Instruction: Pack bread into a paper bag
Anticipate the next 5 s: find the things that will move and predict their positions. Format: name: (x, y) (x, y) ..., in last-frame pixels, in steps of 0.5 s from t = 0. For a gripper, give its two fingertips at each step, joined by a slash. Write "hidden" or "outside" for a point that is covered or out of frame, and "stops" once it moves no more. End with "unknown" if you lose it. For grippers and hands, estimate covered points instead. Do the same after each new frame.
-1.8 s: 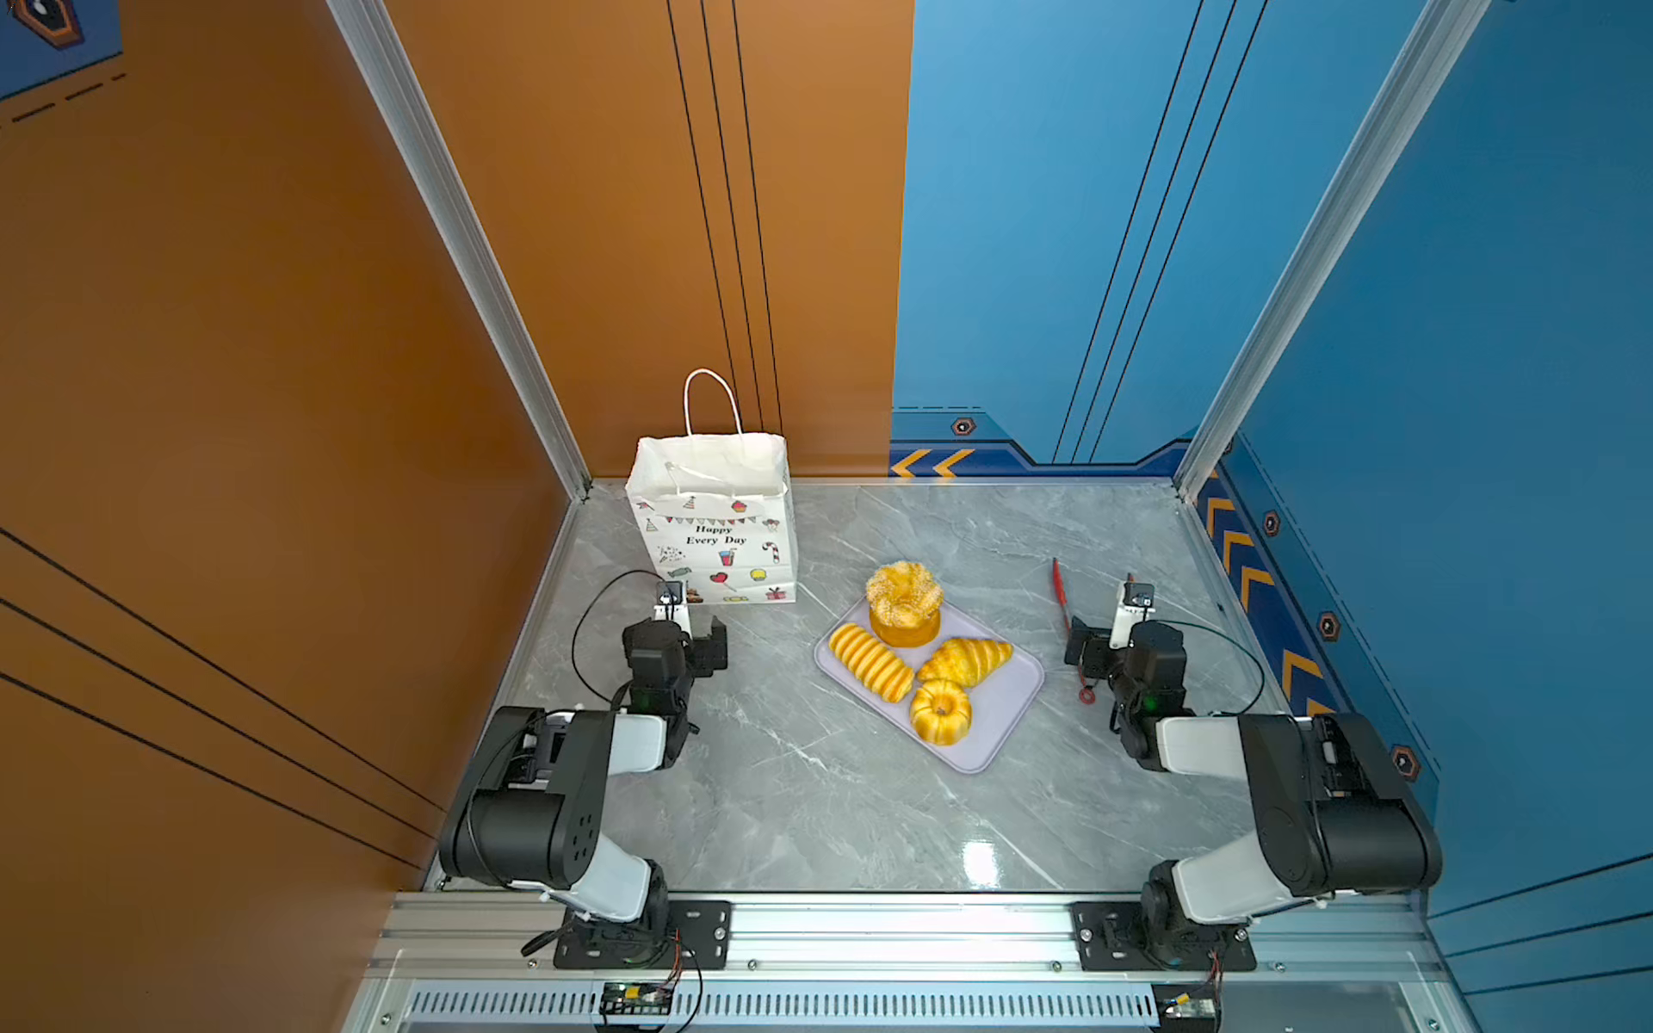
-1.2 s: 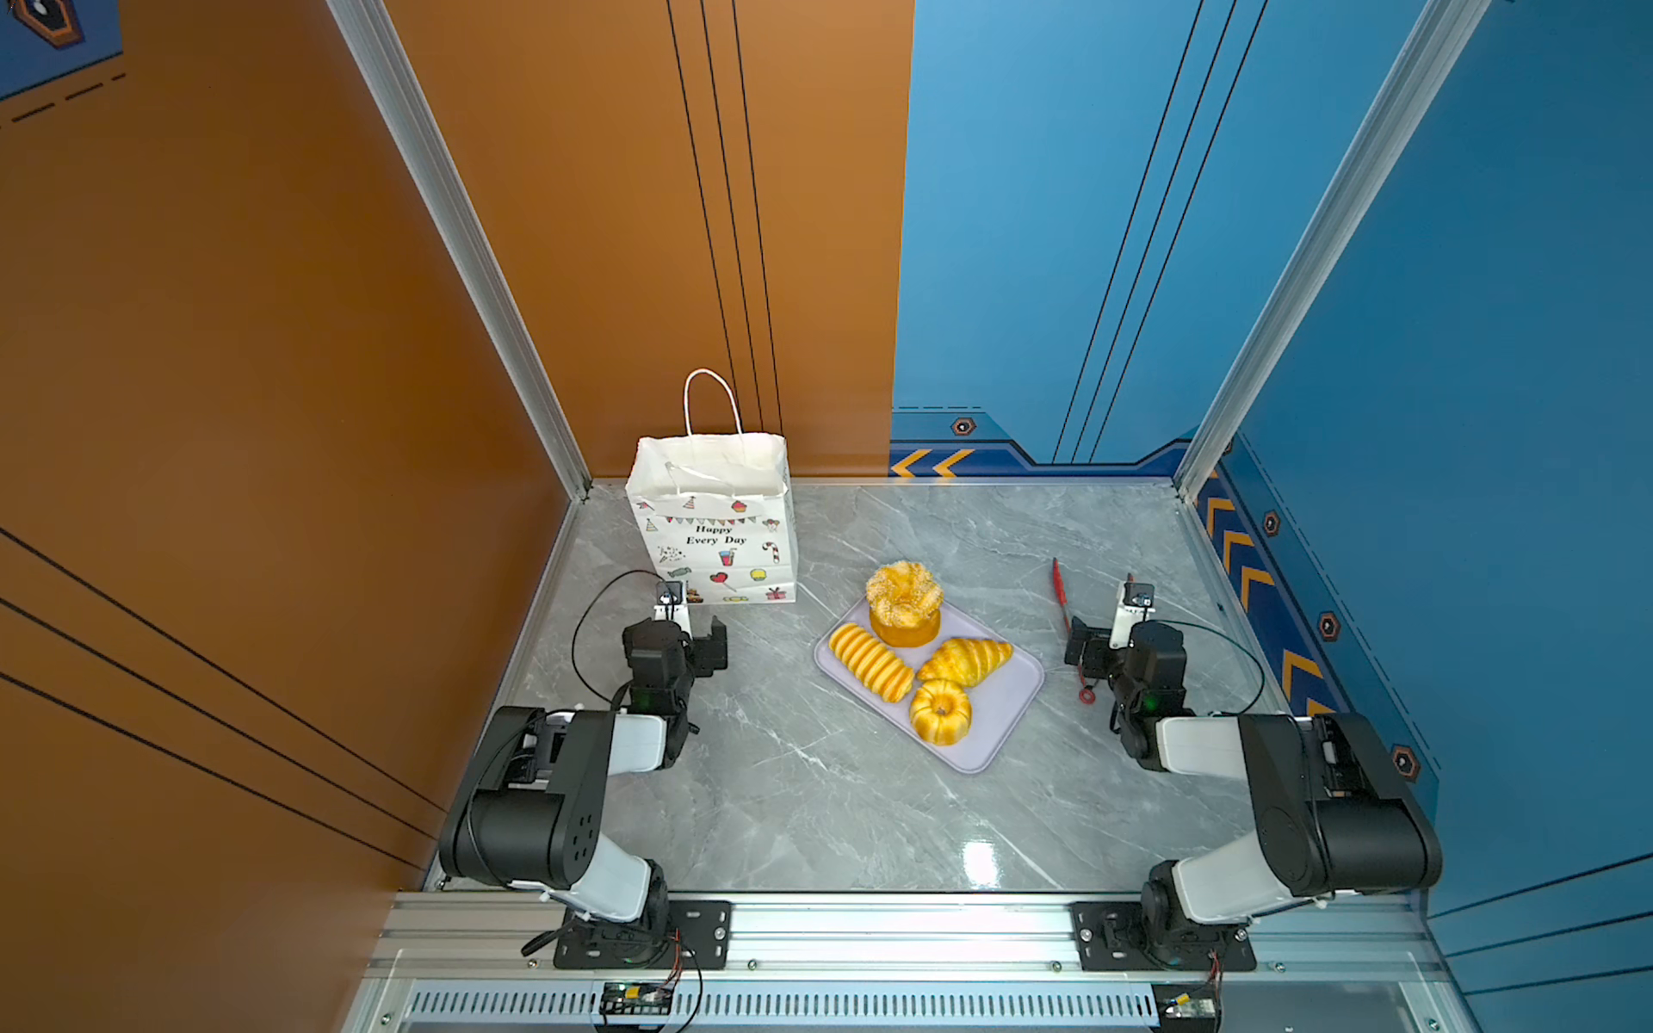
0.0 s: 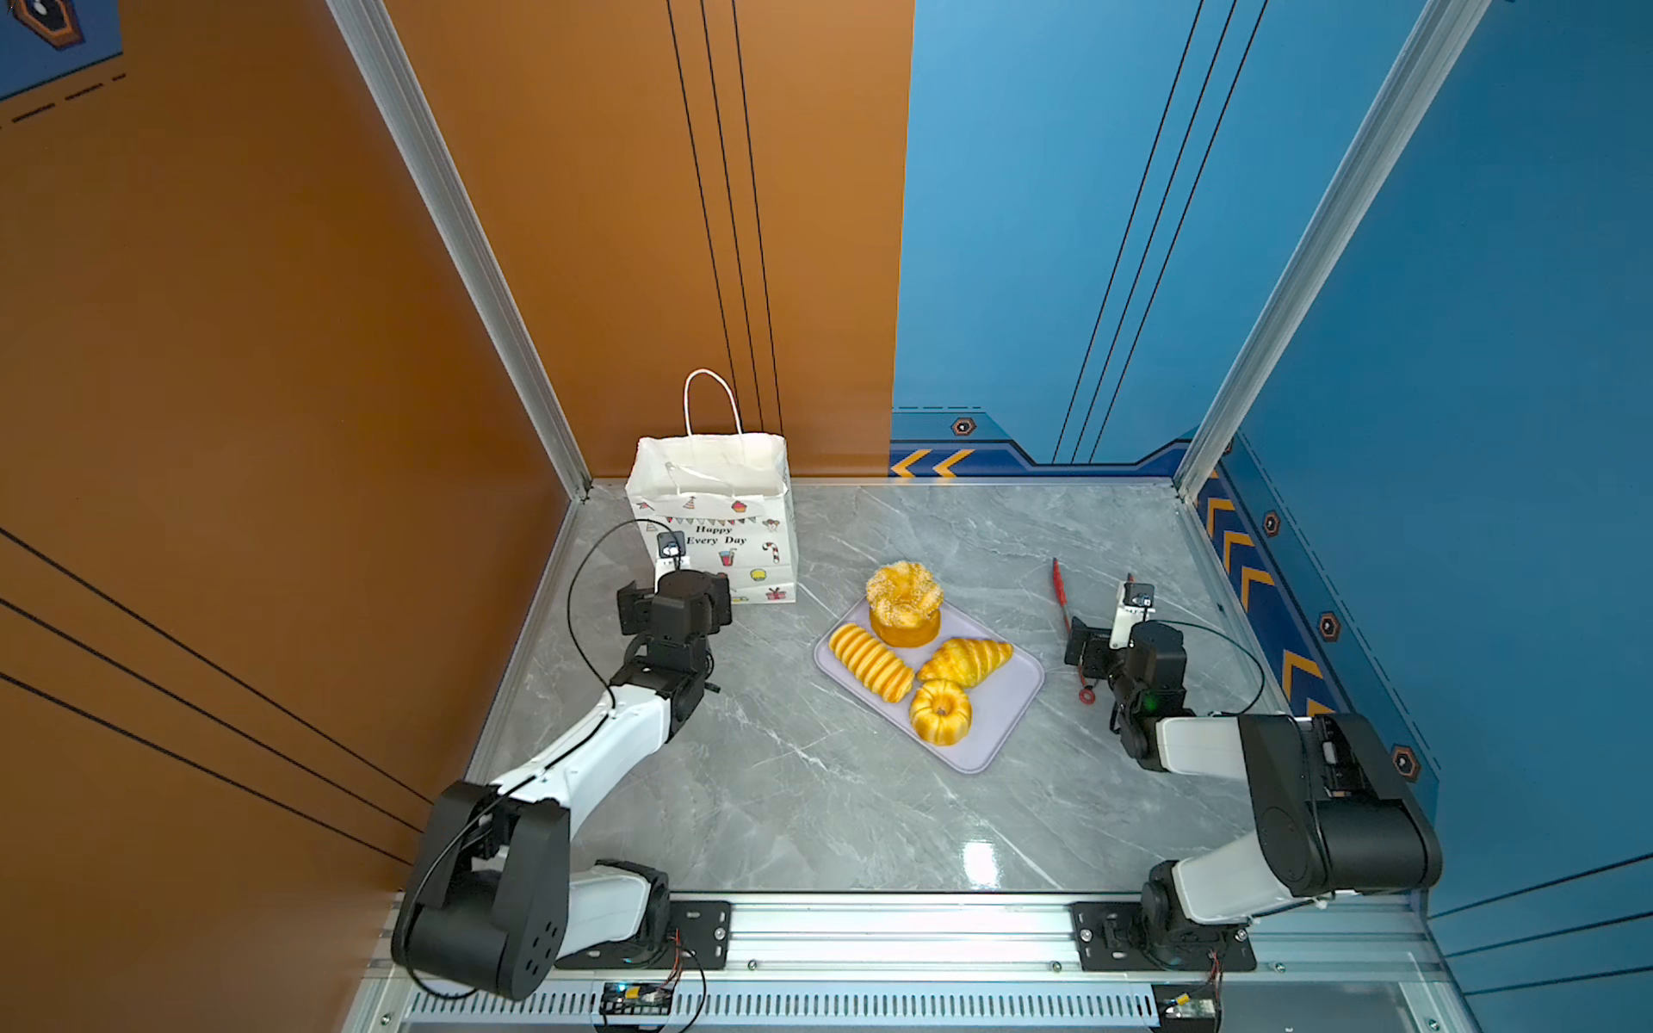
white paper bag: (715, 519) (715, 519) (715, 519) (715, 519) (715, 519) (719, 521) (724, 524) (728, 527) (715, 553) (703, 578) (703, 586)
robot's left gripper: (637, 585)/(704, 576) (555, 537)/(621, 490) (535, 497)/(584, 436) (598, 511)/(629, 453) (629, 519)/(656, 468) (638, 517)/(654, 488) (649, 512)/(657, 498) (647, 514)/(648, 513) (623, 511)/(624, 510) (625, 522)/(626, 521) (621, 542)/(622, 541)
robot's right gripper: (1075, 621)/(1139, 627) (1075, 621)/(1139, 627) (1076, 621)/(1139, 627) (1083, 583)/(1148, 593) (1089, 578)/(1158, 590) (1078, 578)/(1147, 589) (1072, 576)/(1141, 586) (1072, 575)/(1141, 584) stops

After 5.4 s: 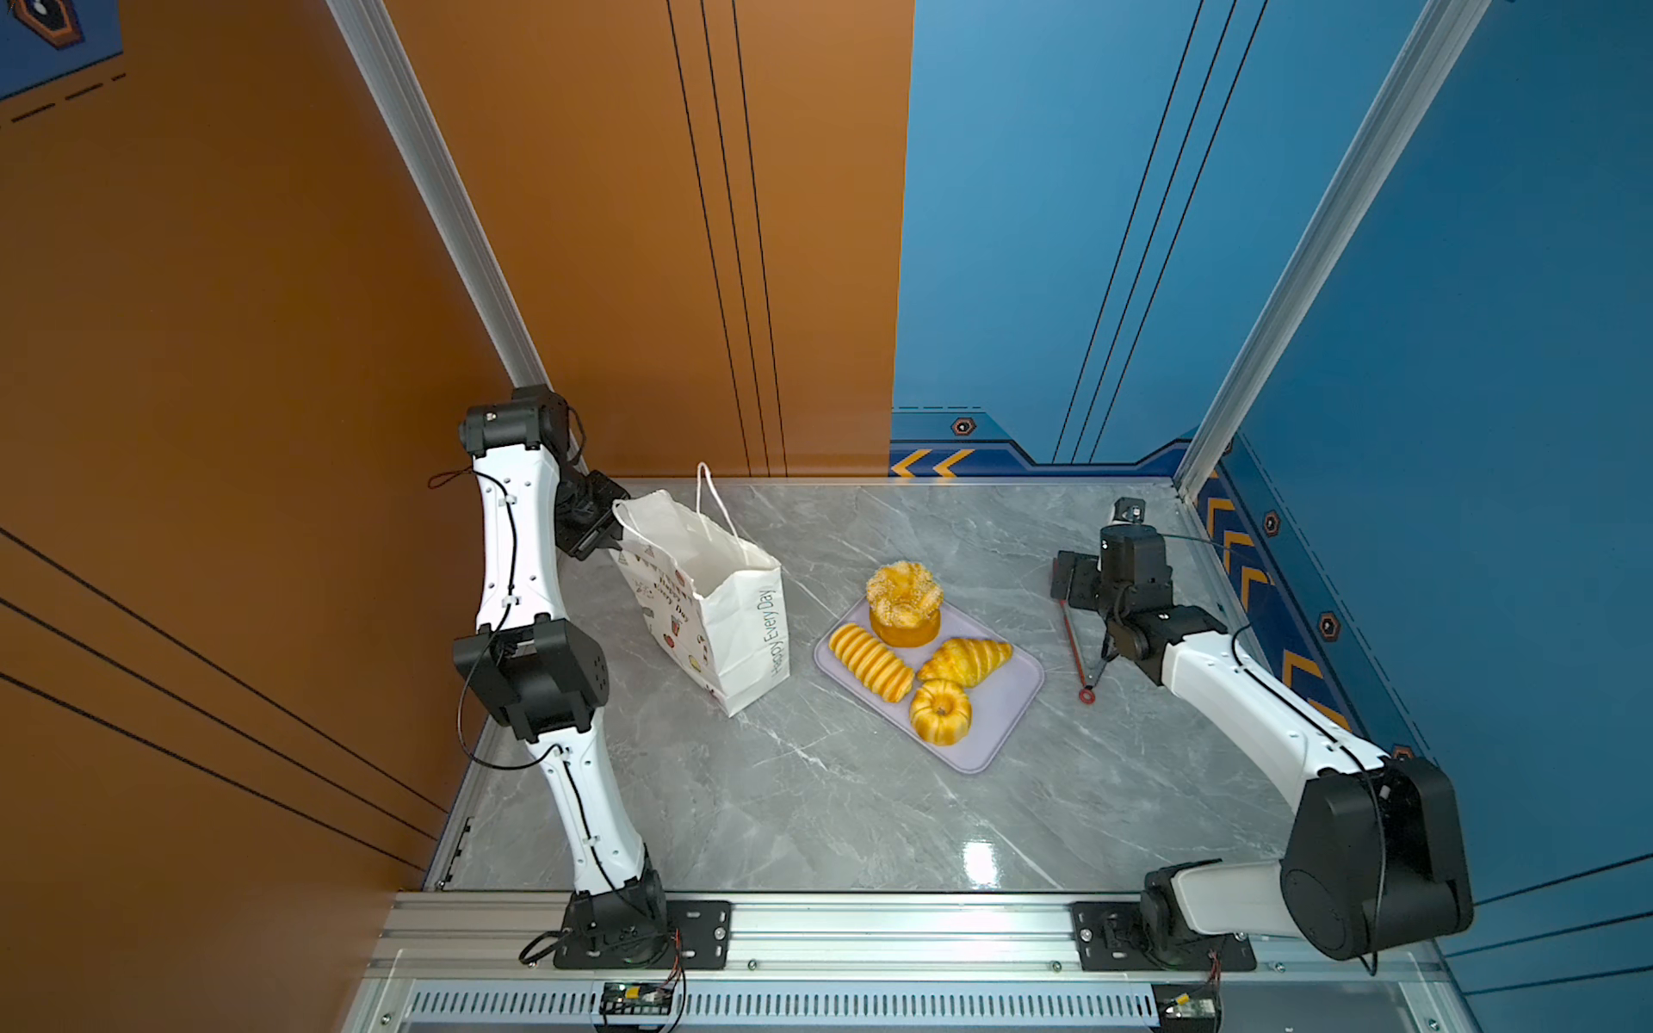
red tongs: (1090, 628) (1090, 628) (1090, 628) (1090, 628) (1093, 628) (1099, 630) (1074, 612) (1034, 600) (1000, 597) (976, 597) (962, 612)
robot's right gripper: (1066, 562)/(1134, 572) (1074, 584)/(1143, 595) (1072, 641)/(1135, 653) (1064, 630)/(1125, 643) (1068, 628)/(1119, 640) (1095, 635)/(1111, 639) (1073, 610)/(1085, 614) (1026, 604)/(1049, 609) (983, 606)/(1010, 611) (956, 603)/(986, 608) (936, 620)/(969, 624)

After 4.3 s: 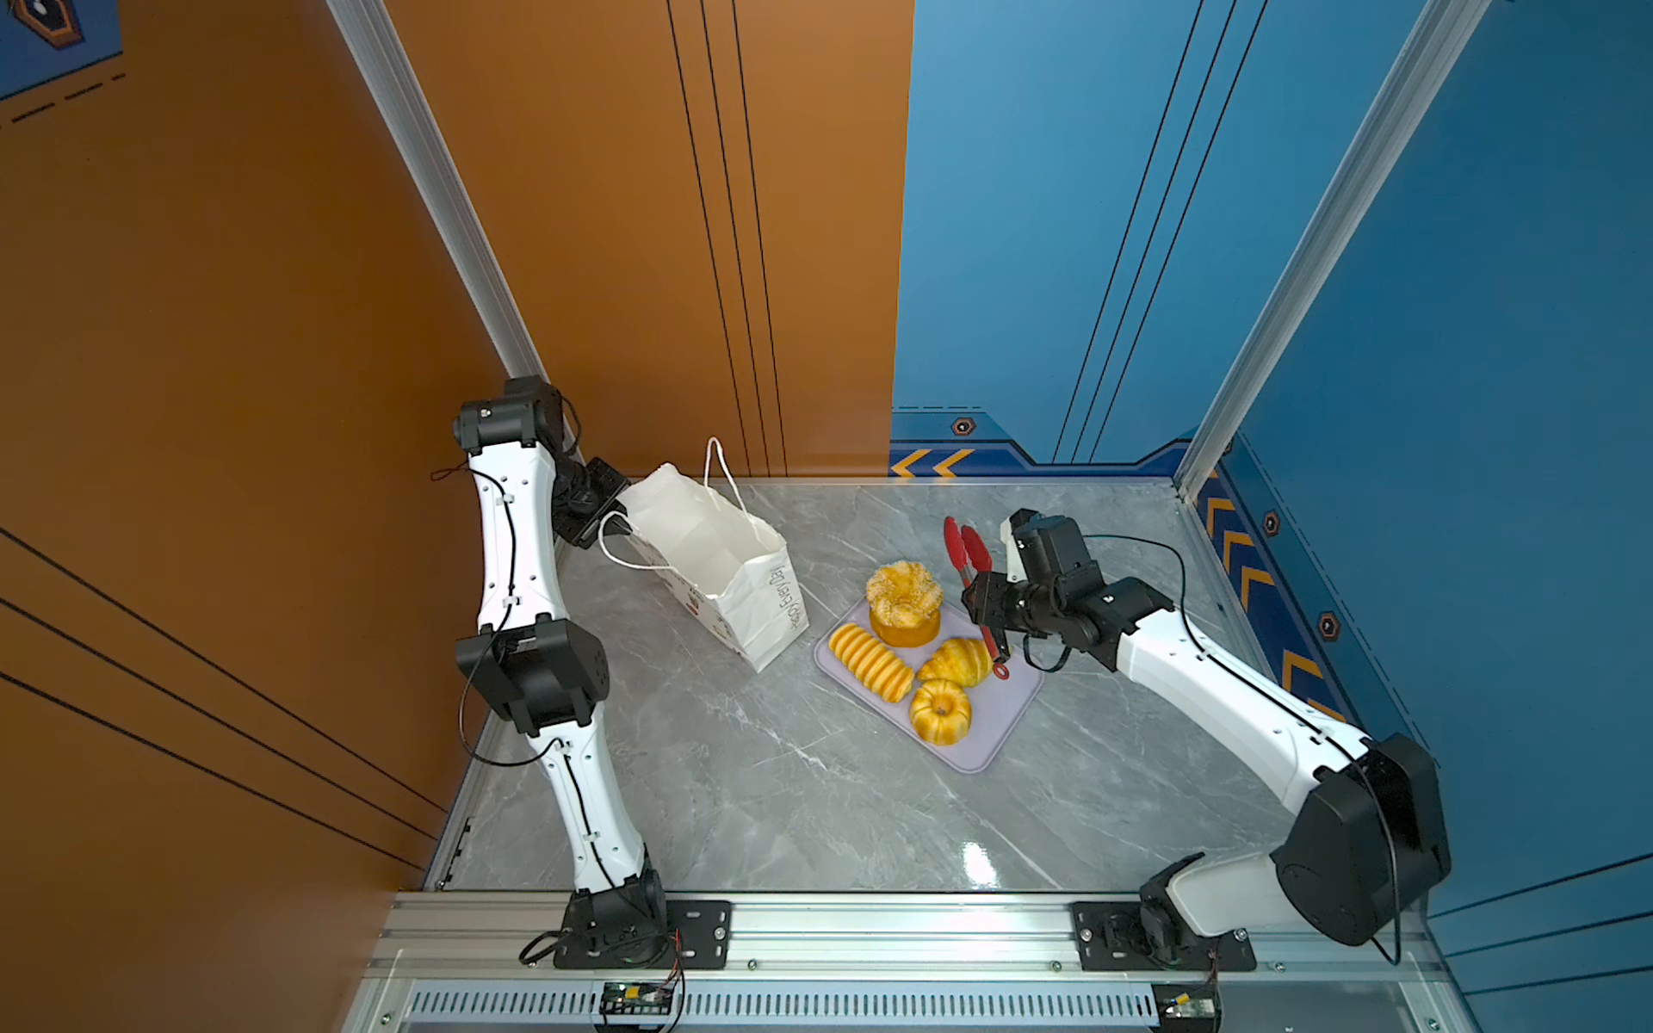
white paper bag: (715, 563) (717, 563) (718, 563) (718, 563) (712, 563) (704, 576) (697, 597) stops
red tongs: (982, 591) (968, 606) (954, 621) (953, 621) (950, 609) (946, 602) (943, 602) (943, 604) (943, 604) (949, 611) (944, 621)
robot's left gripper: (628, 530)/(629, 530) (629, 530)/(630, 529) (630, 530)/(631, 529) (630, 530)/(631, 529) (629, 531)/(630, 530) (607, 538)/(607, 537) (609, 551)/(612, 547) (604, 562)/(624, 537) (606, 544)/(633, 507) (617, 535)/(643, 498) (618, 535)/(644, 498)
robot's right gripper: (964, 597)/(993, 602) (943, 616)/(975, 620) (935, 627)/(969, 630) (939, 638)/(967, 641) (936, 617)/(963, 621) (929, 611)/(956, 616) (928, 611)/(956, 616) (927, 610)/(957, 616) (927, 611)/(957, 616) (937, 615)/(969, 622) (926, 629)/(958, 635)

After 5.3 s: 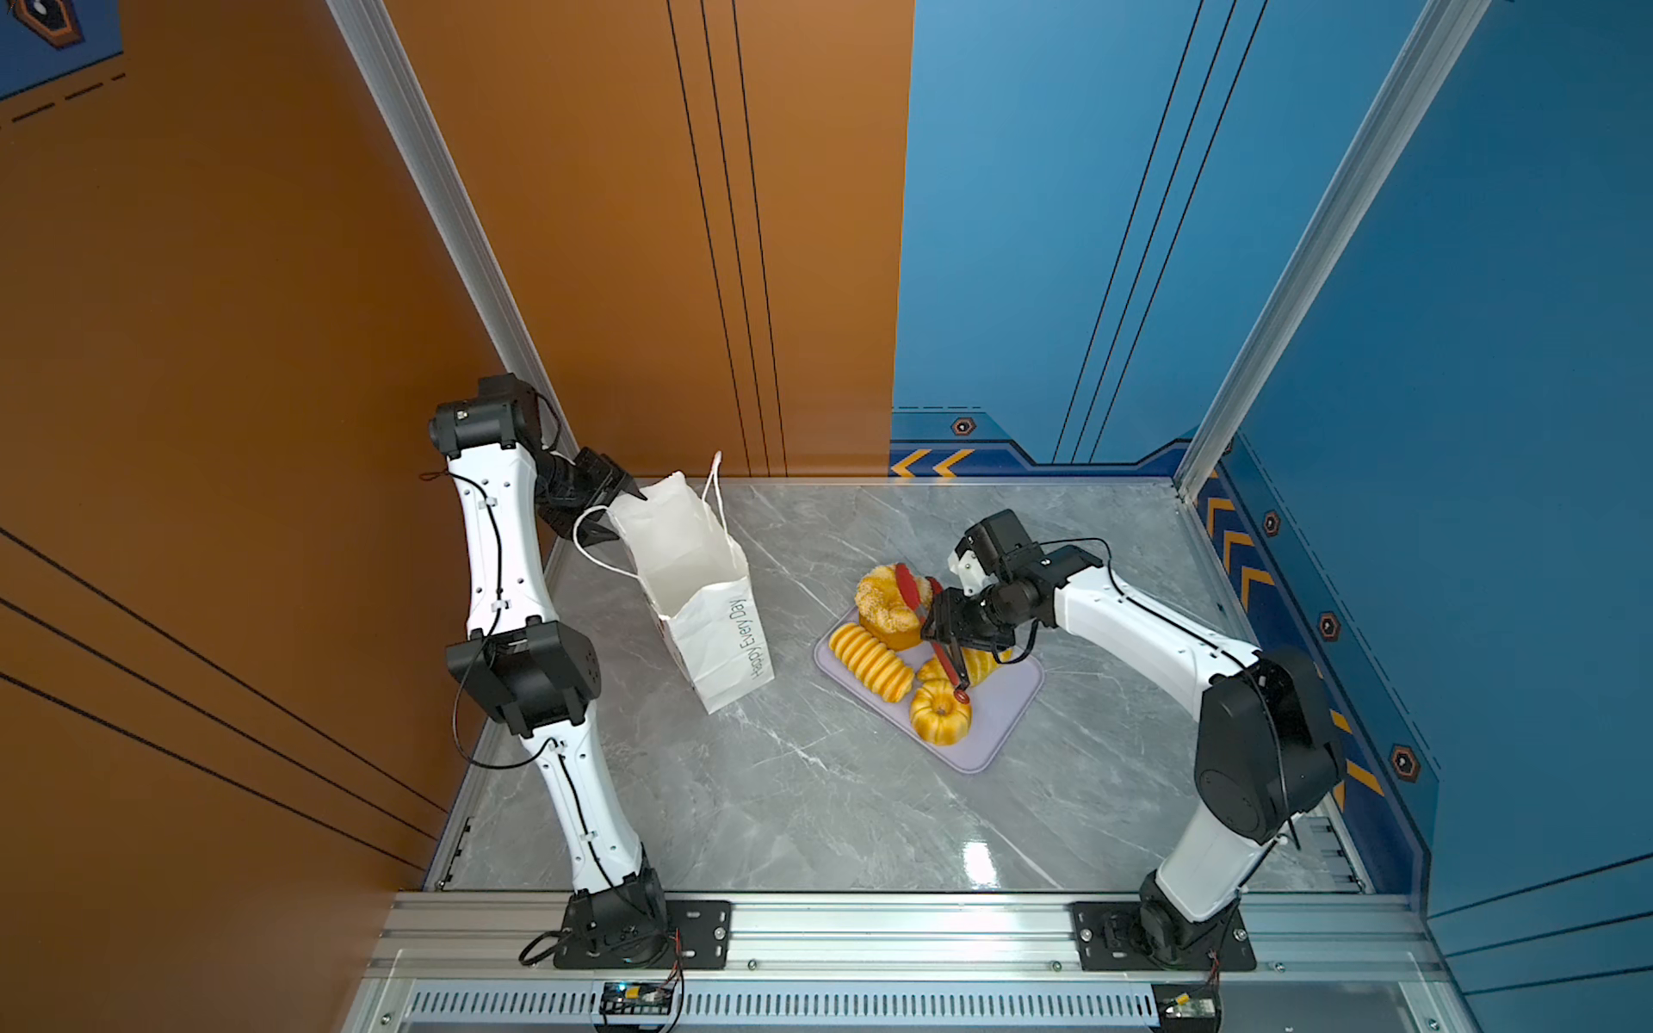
red tongs: (938, 628) (940, 633) (932, 630) (934, 633) (932, 632) (914, 617) (840, 611) (758, 589) (758, 567) (765, 570) (761, 580)
large muffin-shaped bread: (894, 607) (894, 607) (891, 607) (893, 603) (887, 595) (848, 575) (754, 564) (674, 547) (689, 527) (700, 531) (692, 545)
robot's right gripper: (922, 636)/(954, 641) (925, 642)/(957, 647) (918, 640)/(951, 646) (920, 644)/(939, 646) (929, 635)/(937, 636) (910, 623)/(918, 623) (842, 642)/(846, 639) (751, 603)/(756, 602) (754, 559)/(761, 558) (764, 584)/(773, 582) (757, 591)/(769, 588)

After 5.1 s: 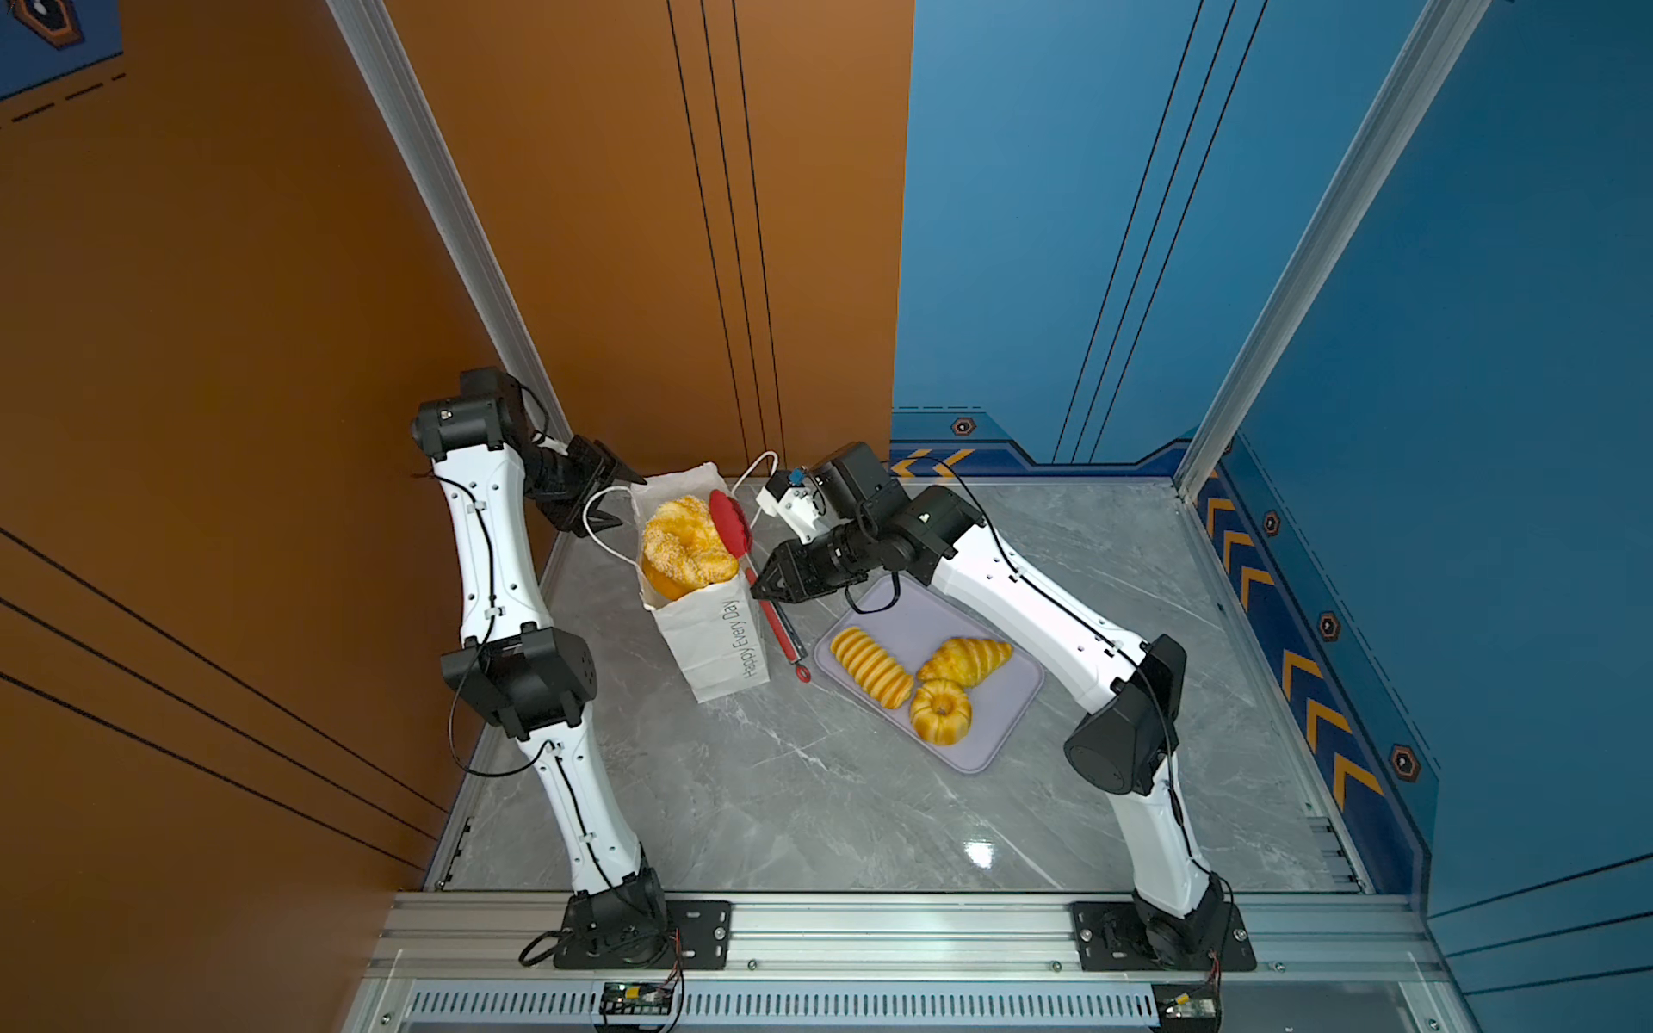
red tongs: (759, 581) (757, 576) (759, 558) (770, 558) (780, 558) (808, 567) (908, 610) (1007, 653) (1008, 668) (998, 676) (993, 683)
large muffin-shaped bread: (690, 547) (687, 553) (687, 550) (693, 578) (698, 605) (703, 628) stops
robot's right gripper: (754, 592)/(767, 589) (753, 588)/(770, 583) (758, 567)/(776, 562) (751, 569)/(779, 563) (753, 573)/(780, 567) (817, 571)/(846, 561) (963, 612)/(996, 607) (996, 658)/(1031, 653) (997, 672)/(1033, 667) (988, 682)/(1023, 678) (981, 691)/(1013, 688)

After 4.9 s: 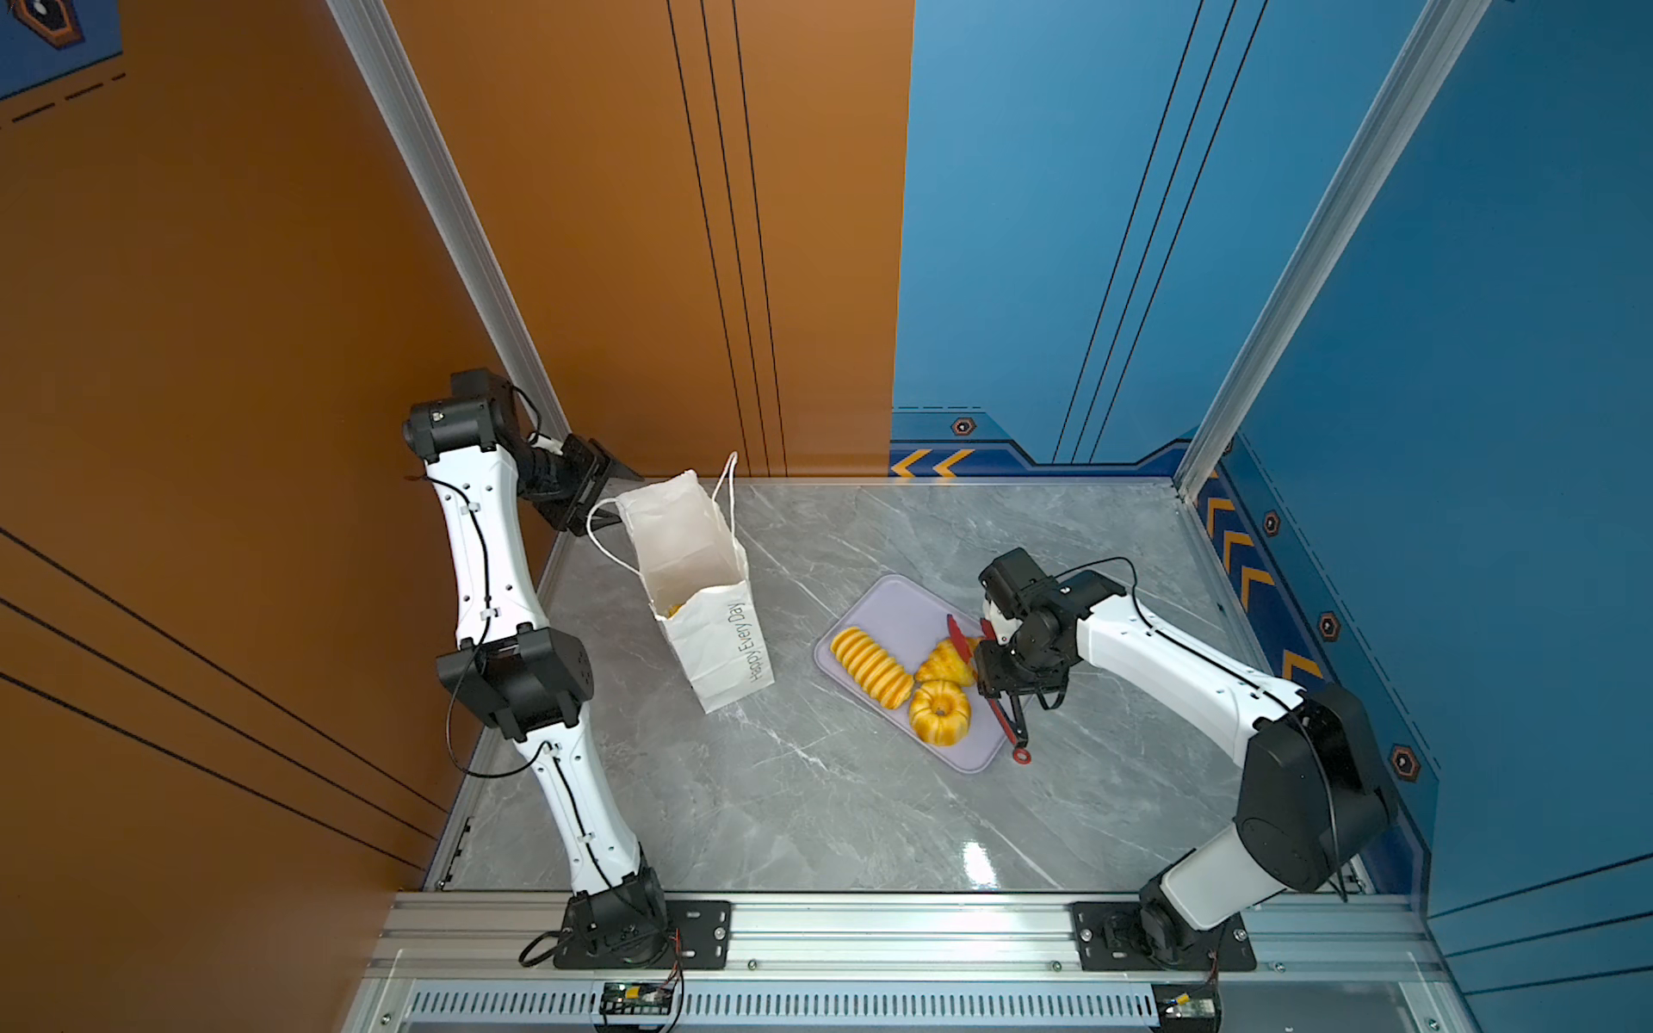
robot's right gripper: (980, 690)/(1016, 687) (991, 692)/(1002, 692) (982, 692)/(1010, 692) (963, 681)/(1013, 682) (968, 694)/(1032, 695) (967, 715)/(1031, 717) (958, 714)/(1021, 715) (959, 714)/(1014, 715) (970, 711)/(1006, 711) (984, 696)/(1018, 697) (973, 673)/(1008, 674)

